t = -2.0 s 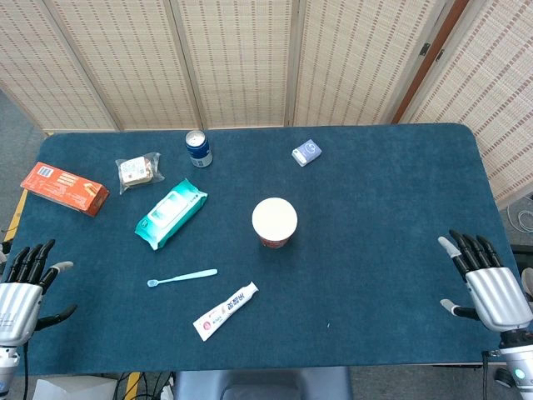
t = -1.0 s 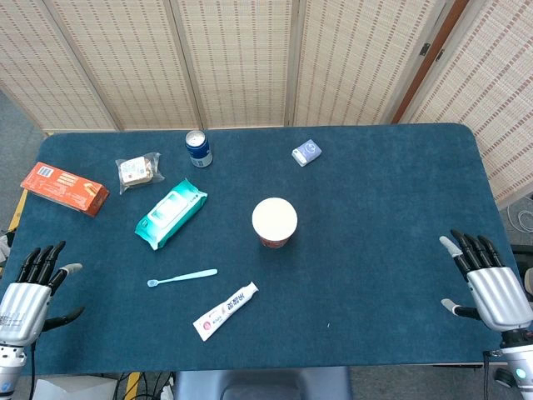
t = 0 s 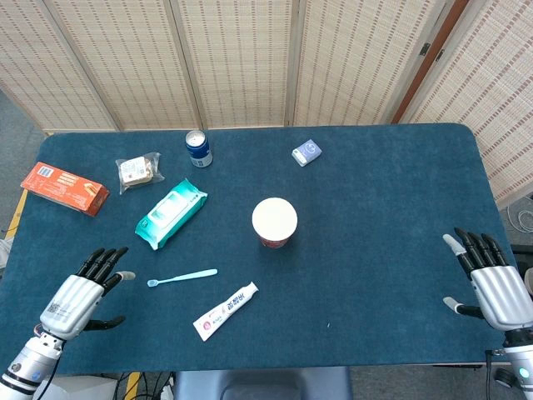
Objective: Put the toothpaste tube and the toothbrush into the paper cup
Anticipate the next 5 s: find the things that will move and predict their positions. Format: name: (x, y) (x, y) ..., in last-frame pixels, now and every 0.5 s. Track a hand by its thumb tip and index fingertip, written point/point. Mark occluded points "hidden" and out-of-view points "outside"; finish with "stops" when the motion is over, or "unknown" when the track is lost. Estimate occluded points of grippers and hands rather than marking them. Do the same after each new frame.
white toothpaste tube: (225, 312) (225, 312) (225, 312) (225, 312) (225, 312) (225, 312) (225, 311) (225, 308) (226, 303) stops
left robot hand: (124, 318)/(134, 276) (149, 329)/(166, 290) (173, 334)/(194, 294) (195, 334)/(218, 286) (212, 335)/(237, 284) (221, 333)/(247, 283) (225, 331)/(250, 281) (224, 323)/(246, 274) (219, 313)/(241, 265) (221, 319)/(236, 286) (229, 322)/(242, 294)
right robot hand: (444, 299)/(444, 236) (445, 296)/(444, 232) (447, 294)/(447, 229) (452, 293)/(453, 228) (457, 293)/(460, 227) (466, 293)/(471, 227) (475, 295)/(482, 228) (477, 296)/(485, 228) (476, 295)/(484, 228) (478, 297)/(487, 229) (486, 298)/(499, 230)

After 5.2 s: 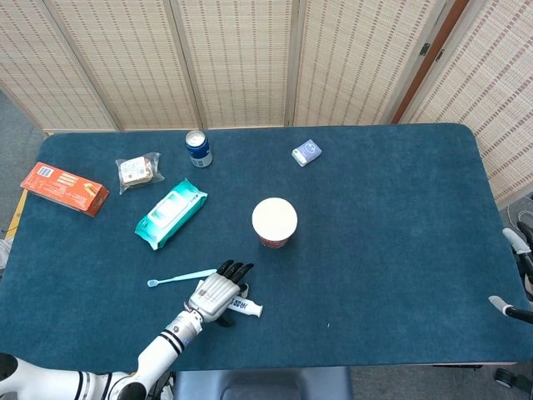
white toothpaste tube: (227, 300) (227, 300) (227, 299) (226, 299) (224, 293) (217, 279) (218, 262) (221, 245) (230, 232) (250, 229) (263, 220)
left robot hand: (232, 323)/(245, 296) (238, 318)/(248, 294) (241, 312)/(248, 294) (239, 311)/(246, 292) (233, 305)/(239, 284) (224, 288)/(228, 267) (219, 269)/(222, 251) (222, 253)/(225, 234) (232, 240)/(234, 222) (253, 236)/(255, 218) (267, 226)/(267, 207)
right robot hand: (490, 298)/(504, 230) (495, 299)/(510, 230) (498, 299)/(514, 231) (498, 299)/(513, 231) (494, 300)/(510, 232) (486, 300)/(499, 233) (482, 300)/(493, 232) (480, 299)/(491, 232) stops

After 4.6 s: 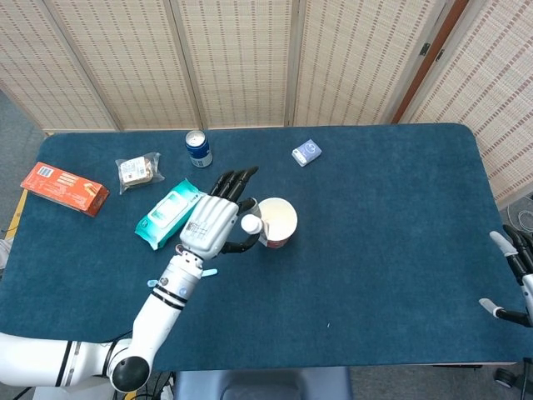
white toothpaste tube: (255, 228) (265, 217) (266, 216) (268, 219) (274, 221) (275, 222) (275, 224) (271, 225) (267, 224) (261, 221) (257, 220)
left robot hand: (257, 236)/(259, 217) (269, 223)/(269, 205) (272, 219)/(272, 202) (272, 223)/(272, 206) (277, 225)/(277, 207) (279, 226)/(278, 208) (279, 227)/(278, 209) (275, 228)/(273, 210) (269, 226)/(268, 209) (264, 223)/(268, 205) (263, 223)/(269, 201)

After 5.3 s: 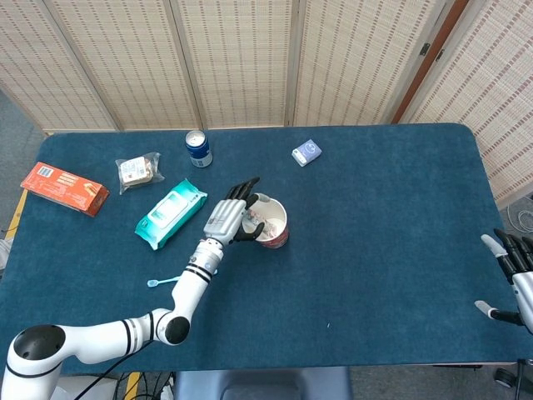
left robot hand: (263, 223)/(269, 200) (271, 230)/(279, 206) (276, 235)/(285, 211) (277, 236)/(285, 212) (276, 235)/(285, 211) (271, 234)/(280, 204) (237, 236)/(247, 194) (189, 245)/(199, 202) (166, 263)/(175, 223) (164, 282)/(170, 249) (173, 282)/(175, 263)
right robot hand: (476, 302)/(482, 236) (476, 302)/(482, 236) (476, 302)/(482, 236) (475, 302)/(482, 236) (475, 302)/(480, 236) (473, 302)/(479, 237) (471, 302)/(476, 237) (469, 301)/(473, 236) stops

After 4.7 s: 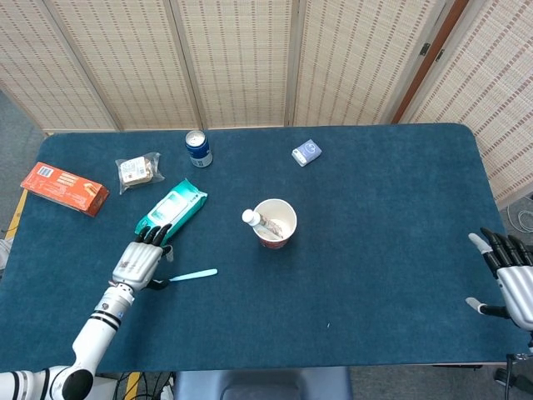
left robot hand: (168, 282)/(171, 260) (177, 283)/(178, 264) (184, 284)/(186, 267) (187, 285)/(189, 266) (189, 286)/(190, 269) (190, 285)/(189, 271) stops

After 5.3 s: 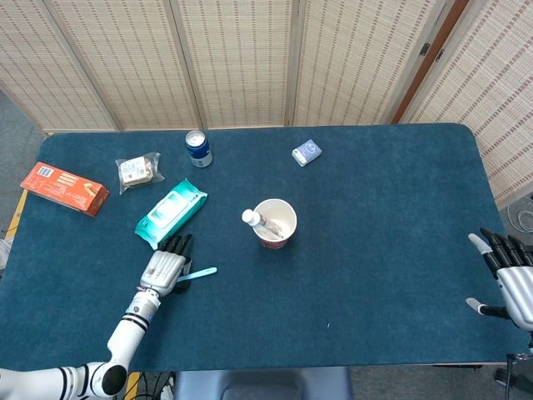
light blue toothbrush: (182, 278) (183, 279) (179, 271) (180, 257) (195, 242) (224, 238) (258, 240) (288, 235) (312, 229) (326, 223) (321, 212)
left robot hand: (188, 283)/(186, 274) (189, 285)/(186, 275) (185, 278)/(183, 268) (187, 262)/(185, 252) (202, 246)/(199, 237) (231, 242)/(228, 232) (263, 243)/(260, 234) (292, 240)/(289, 231) (315, 234)/(312, 225) (331, 228)/(327, 219) (324, 216)/(321, 207)

